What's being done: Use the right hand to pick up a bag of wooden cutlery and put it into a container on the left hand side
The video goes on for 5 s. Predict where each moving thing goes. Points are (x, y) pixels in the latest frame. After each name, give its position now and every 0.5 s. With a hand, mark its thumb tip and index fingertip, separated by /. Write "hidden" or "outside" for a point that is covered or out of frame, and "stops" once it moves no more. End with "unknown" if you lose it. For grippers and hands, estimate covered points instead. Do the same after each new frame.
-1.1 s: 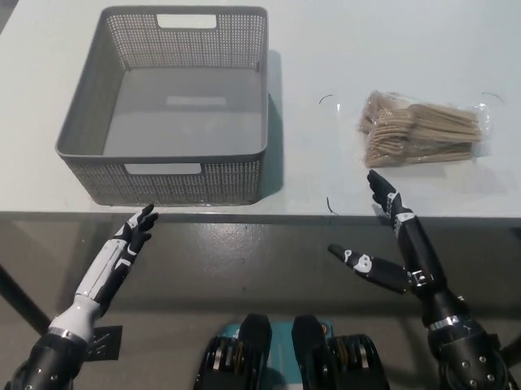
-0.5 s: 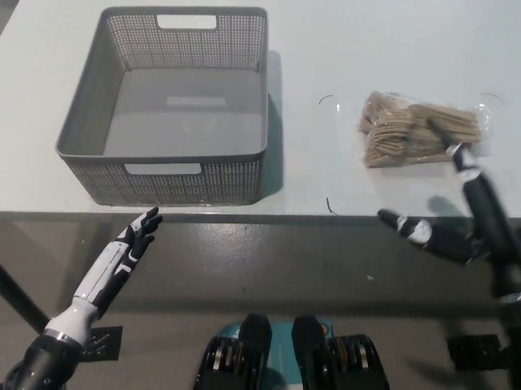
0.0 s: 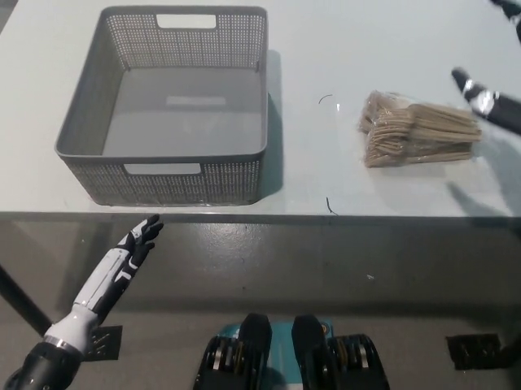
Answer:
bag of wooden cutlery: (421, 131) (421, 131) (421, 131) (421, 131) (421, 131) (421, 131) (421, 131) (421, 131) (420, 131) (415, 131) (409, 125)
left robot hand: (154, 245)/(158, 215) (154, 269)/(159, 240) (158, 271)/(163, 242) (163, 269)/(168, 241) (164, 269)/(171, 241) (166, 265)/(173, 237) (168, 262)/(174, 234) (169, 258)/(176, 231) (174, 253)/(182, 227) (178, 250)/(187, 223) (179, 252)/(189, 226)
right robot hand: (455, 71)/(488, 0) (427, 70)/(433, 17) (417, 89)/(418, 33) (421, 102)/(418, 50) (431, 122)/(428, 67) (439, 129)/(440, 66) (434, 131)/(437, 75) (428, 138)/(432, 92) (419, 147)/(426, 100) (404, 142)/(412, 98) (396, 126)/(405, 87)

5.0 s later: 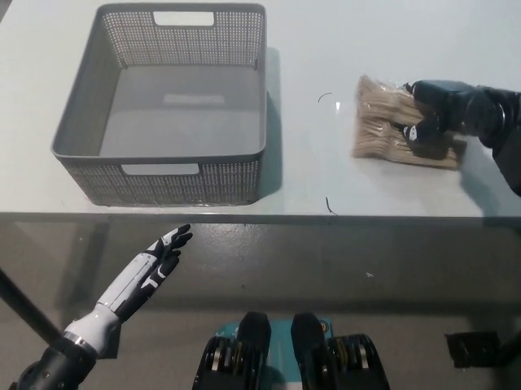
bag of wooden cutlery: (409, 125) (414, 101) (436, 2) (329, 0) (200, 17) (178, 78) (185, 112) stops
left robot hand: (179, 252)/(189, 226) (179, 253)/(190, 226) (178, 259)/(189, 227) (187, 261)/(197, 235) (193, 273)/(206, 244) (195, 280)/(210, 247) (196, 279)/(211, 246) (197, 280)/(212, 247) (196, 281)/(211, 249) (192, 277)/(205, 248) (189, 264)/(196, 236)
right robot hand: (396, 126)/(405, 87) (406, 101)/(424, 62) (431, 0)/(448, 0) outside (183, 12)/(205, 0) (161, 47)/(183, 0) (183, 57)/(207, 0) (248, 45)/(288, 0) (340, 91)/(391, 30) (396, 214)/(429, 124) (368, 299)/(388, 221)

